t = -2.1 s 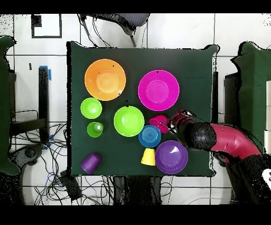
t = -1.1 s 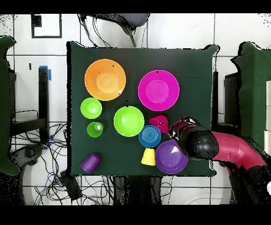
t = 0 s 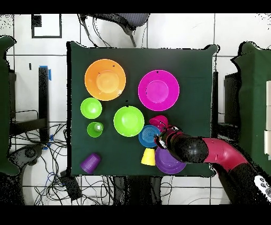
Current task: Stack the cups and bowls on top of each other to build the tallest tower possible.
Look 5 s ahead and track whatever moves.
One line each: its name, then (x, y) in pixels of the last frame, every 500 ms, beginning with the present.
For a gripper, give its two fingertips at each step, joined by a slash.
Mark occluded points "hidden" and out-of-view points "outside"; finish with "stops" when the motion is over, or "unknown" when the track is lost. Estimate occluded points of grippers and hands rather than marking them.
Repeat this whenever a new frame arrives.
gripper: (157, 136)/(163, 130) (155, 136)/(161, 130) (155, 131)/(161, 125) (153, 128)/(158, 121) (146, 121)/(151, 114) (150, 112)/(154, 105) (155, 109)/(159, 101) (153, 111)/(157, 104) (151, 117)/(155, 110) (155, 122)/(159, 115) (156, 126)/(160, 119)

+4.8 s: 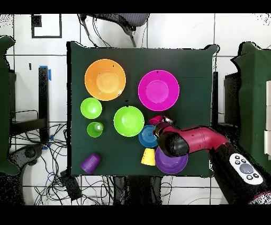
small dark pink bowl: (159, 124) (159, 125) (159, 124) (158, 122) (155, 119) stops
gripper: (157, 125)/(161, 118) (155, 125)/(159, 119) (158, 122)/(162, 116) (158, 120)/(163, 113) (159, 114)/(165, 108) (163, 110)/(168, 103) (156, 108)/(161, 101) (151, 107)/(155, 100) (151, 107)/(155, 100) (148, 108)/(151, 101) (150, 109)/(153, 102)

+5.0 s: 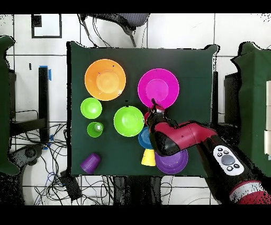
large magenta bowl: (158, 89) (154, 88) (150, 92) (152, 94) (152, 92) (149, 87) (149, 87) (149, 87) (148, 87) (148, 85) (153, 83)
small dark pink bowl: (154, 118) (158, 118) (160, 119) (157, 121) stops
gripper: (150, 109)/(153, 102) (156, 111)/(159, 104) (160, 111)/(163, 105) (159, 113)/(162, 107) (161, 113)/(165, 107) (163, 111)/(166, 105) (160, 107)/(164, 101) (158, 108)/(162, 101) (154, 107)/(158, 101) (151, 104)/(152, 104) (151, 104)/(151, 104)

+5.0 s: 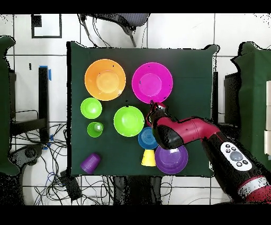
large magenta bowl: (152, 83) (155, 83) (168, 93) (167, 98) (152, 92) (136, 92) (130, 97) (130, 97) (127, 94) (125, 92) (120, 96)
gripper: (151, 104)/(151, 104) (151, 103)/(151, 103) (160, 109)/(160, 109) (164, 118)/(164, 118) (153, 114)/(153, 114) (139, 116)/(139, 116) (133, 122)/(133, 122) (133, 123)/(133, 123) (133, 119)/(133, 119) (130, 118)/(130, 118) (126, 120)/(126, 120)

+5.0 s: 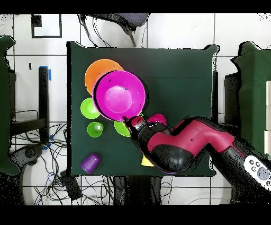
large magenta bowl: (119, 96) (126, 98) (133, 101) (130, 103) (129, 105) (127, 110) (128, 114) (130, 113) (134, 111) (130, 110) (125, 111)
gripper: (126, 121)/(126, 121) (135, 121)/(135, 121) (141, 123)/(141, 123) (137, 125)/(137, 125) (134, 128)/(134, 128) (135, 132)/(135, 132) (137, 135)/(137, 135) (138, 133)/(138, 133) (138, 133)/(138, 133) (133, 133)/(133, 133) (130, 134)/(130, 134)

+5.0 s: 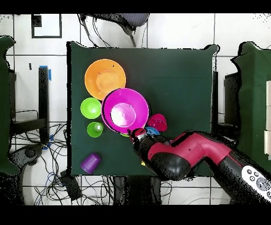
large magenta bowl: (125, 111) (123, 114) (127, 118) (130, 118) (129, 119) (127, 119) (126, 119) (127, 122) stops
gripper: (130, 134)/(130, 134) (130, 136)/(130, 136) (133, 138)/(133, 138) (137, 139)/(137, 139) (136, 140)/(136, 140) (133, 140)/(133, 140) (132, 140)/(132, 140) (132, 143)/(129, 136) (130, 143)/(126, 136) (133, 143)/(130, 137) (145, 149)/(141, 142)

